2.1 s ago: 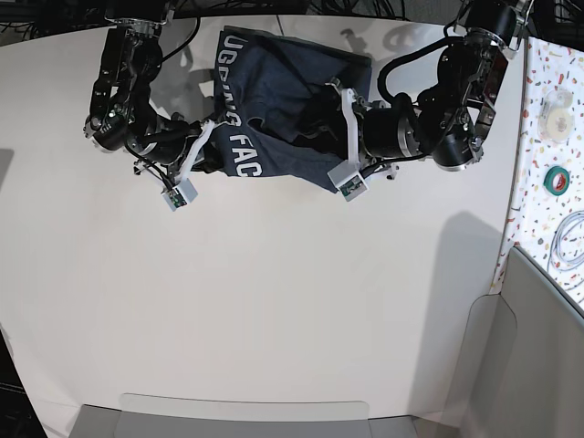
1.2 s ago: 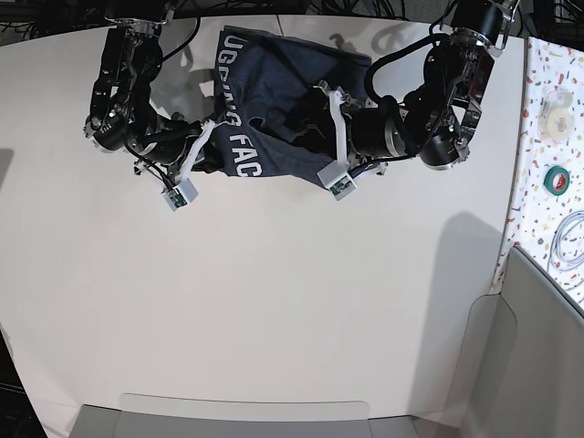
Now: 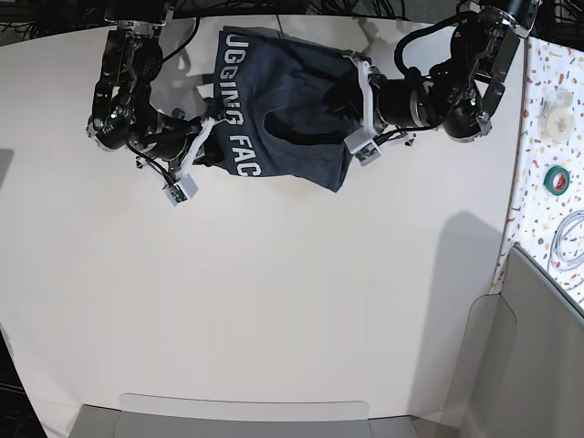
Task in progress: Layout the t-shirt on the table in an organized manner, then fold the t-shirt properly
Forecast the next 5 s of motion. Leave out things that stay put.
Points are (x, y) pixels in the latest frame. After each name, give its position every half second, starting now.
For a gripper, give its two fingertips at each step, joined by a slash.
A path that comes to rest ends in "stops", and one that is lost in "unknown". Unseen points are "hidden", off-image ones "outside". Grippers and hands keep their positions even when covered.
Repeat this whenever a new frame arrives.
navy t-shirt with white lettering: (287, 108) (287, 108) (324, 105) (332, 105) (351, 104) (370, 102) (370, 102) (367, 103) (370, 105) (377, 109) (379, 109)
robot's left gripper: (327, 94)/(327, 93) (340, 79)/(340, 78) (400, 104)/(399, 103) (419, 103)/(418, 103) (463, 105)/(450, 102) (477, 136)/(476, 135) (384, 124)/(384, 123) (367, 100)/(366, 100) (394, 115)/(394, 114) (480, 149)/(480, 149) (484, 149)/(484, 149)
robot's right gripper: (219, 151)/(219, 151) (198, 154)/(198, 154) (187, 154)/(187, 154) (188, 157)/(188, 157) (190, 157)/(190, 157) (200, 158)/(200, 158) (322, 167)/(322, 167) (330, 127)/(330, 127) (331, 126)/(331, 126) (336, 134)/(336, 134) (356, 171)/(356, 171)

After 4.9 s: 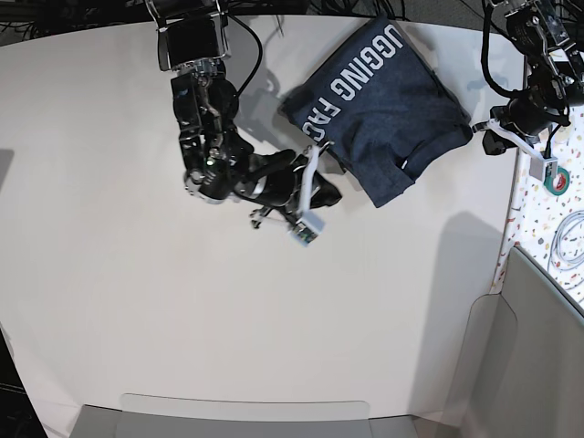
navy t-shirt with white lettering: (379, 109) (379, 109) (379, 108) (367, 116) (336, 139) (248, 152) (99, 161) (29, 158) (14, 141) (7, 131) (12, 145)
robot's left gripper: (485, 148)/(485, 148) (484, 150)/(484, 150) (479, 147)/(479, 147) (479, 148)/(479, 148) (480, 148)/(479, 148) (478, 153)/(478, 153) (462, 158)/(462, 158) (459, 157)/(458, 157) (459, 156)/(459, 157) (460, 164)/(459, 164) (460, 163)/(460, 163)
robot's right gripper: (330, 194)/(330, 194) (383, 138)/(383, 138) (420, 141)/(420, 141) (400, 95)/(400, 95) (366, 126)/(366, 126) (236, 155)/(236, 155) (94, 165)/(94, 165) (33, 139)/(33, 139) (19, 113)/(19, 113) (21, 124)/(21, 124) (28, 158)/(28, 158)

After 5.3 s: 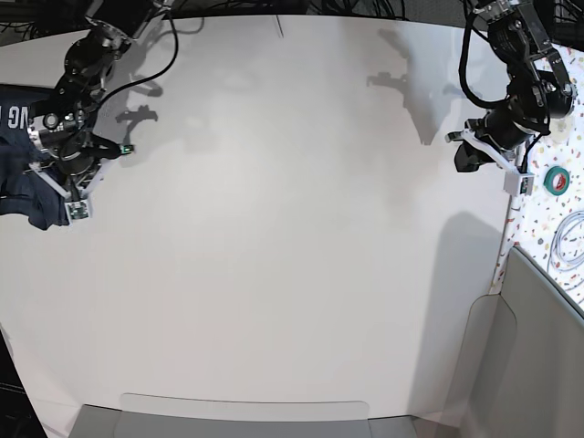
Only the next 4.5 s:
robot's left gripper: (458, 164)/(457, 164) (456, 154)/(455, 154) (454, 138)/(454, 138) (495, 175)/(494, 175) (499, 169)/(498, 169) (493, 66)/(492, 67) (498, 19)/(498, 19) outside outside outside
robot's right gripper: (91, 175)/(91, 175) (98, 123)/(98, 123) (62, 92)/(62, 92) (90, 139)/(90, 139) (68, 193)/(68, 193) (89, 107)/(89, 107) (58, 75)/(58, 75) outside outside outside

